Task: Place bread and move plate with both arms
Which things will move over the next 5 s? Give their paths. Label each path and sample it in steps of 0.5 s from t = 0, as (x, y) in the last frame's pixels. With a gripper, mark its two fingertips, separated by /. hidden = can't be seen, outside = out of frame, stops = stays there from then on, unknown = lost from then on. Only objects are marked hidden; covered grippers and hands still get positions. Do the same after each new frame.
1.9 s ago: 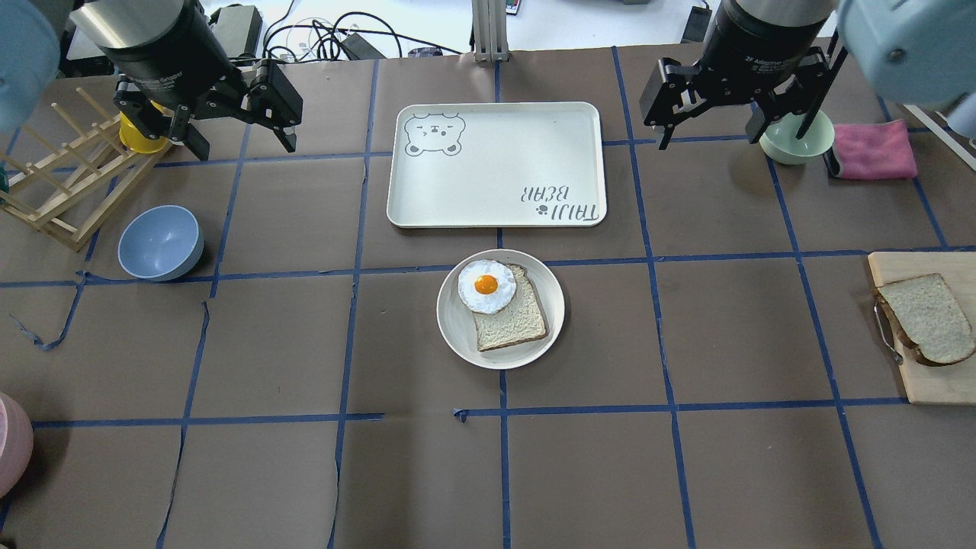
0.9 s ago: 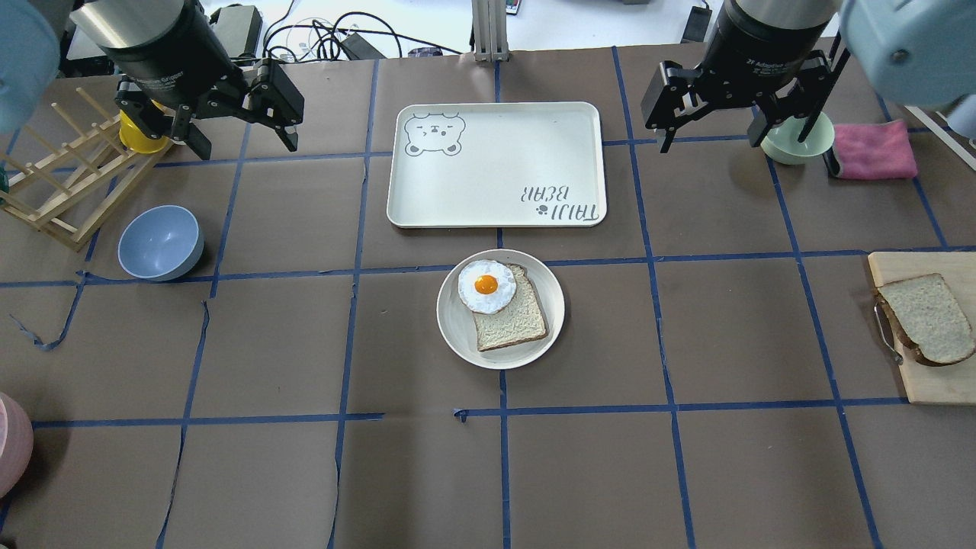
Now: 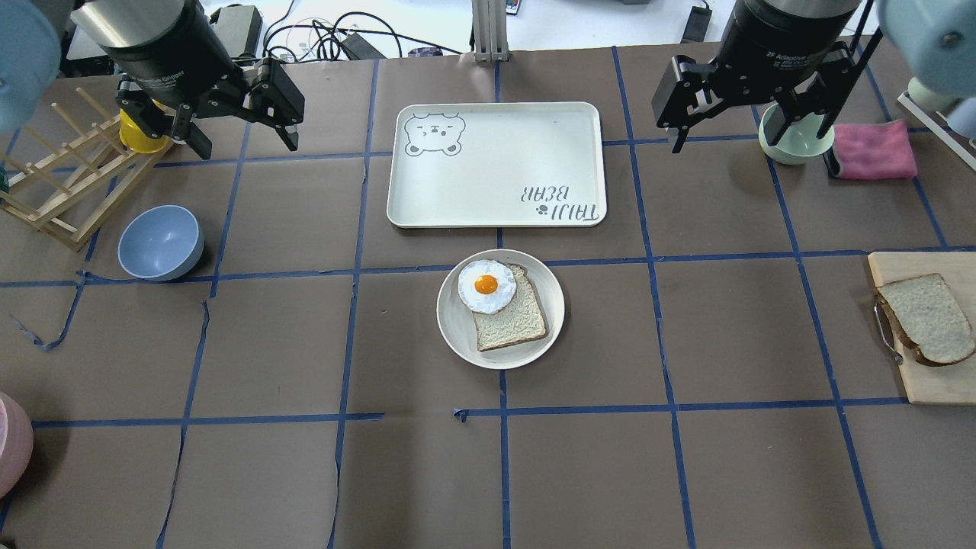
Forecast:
bread slice with dark crust: (927, 319) (927, 319) (927, 319) (927, 319) (927, 319) (927, 319) (927, 319) (924, 319) (915, 320) (916, 317) (932, 295)
robot's right gripper: (676, 145)/(767, 136) (675, 154)/(766, 146) (716, 158)/(806, 149) (854, 181)/(941, 179) (959, 231)/outside outside (953, 285)/outside (944, 294)/outside (953, 296)/(966, 295) (965, 293)/(967, 293) outside

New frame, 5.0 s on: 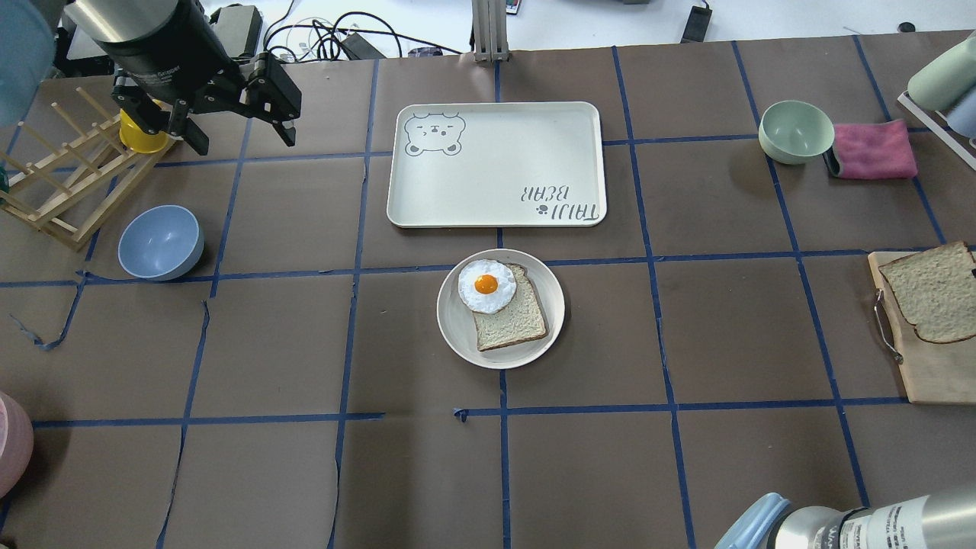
bread slice with dark crust: (933, 293) (921, 235) (797, 206) (593, 227) (501, 277) (497, 296) stops
robot's left gripper: (210, 149)/(290, 141) (209, 149)/(289, 141) (210, 148)/(289, 140) (208, 148)/(288, 141) (208, 149)/(288, 142) (208, 151)/(288, 144) (208, 151)/(288, 144) (213, 162)/(292, 154) (245, 192)/(317, 178) (334, 255)/(393, 234) (390, 323)/(442, 299)
robot's right gripper: outside outside (845, 171)/(846, 171) (630, 194)/(631, 194) (529, 250)/(531, 249) (527, 271)/(528, 270) (526, 271)/(529, 270) (524, 230)/(559, 218) (568, 156)/(636, 133) (632, 140)/(721, 111) (655, 155)/(745, 133)

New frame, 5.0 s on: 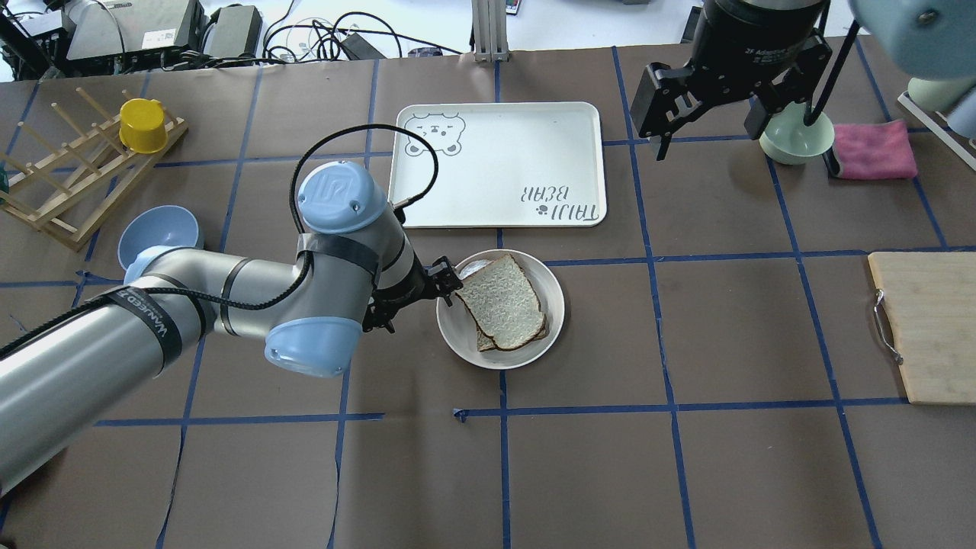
bread slice with dark crust: (500, 300) (499, 302) (492, 293) (489, 236) (485, 179) (485, 147) (490, 152) stops
round white plate: (500, 310) (499, 310) (490, 298) (488, 241) (486, 183) (487, 150) (490, 155) stops
pale bread slice: (508, 310) (506, 311) (498, 300) (495, 243) (491, 186) (491, 153) (495, 158) stops
robot's left gripper: (392, 327)/(444, 303) (408, 351)/(454, 328) (432, 339)/(439, 336) (434, 303)/(437, 301) (427, 217)/(429, 215) (431, 169)/(433, 168) (437, 180)/(439, 178) (421, 173)/(444, 157) (358, 194)/(419, 169) (276, 216)/(357, 213) (252, 206)/(336, 212)
robot's right gripper: (658, 155)/(749, 134) (678, 156)/(769, 138) (679, 156)/(770, 138) (680, 155)/(772, 137) (681, 155)/(773, 137) (681, 155)/(773, 137) (682, 156)/(773, 138) (683, 155)/(774, 137) (683, 149)/(774, 131) (682, 142)/(772, 124) (678, 135)/(763, 119)

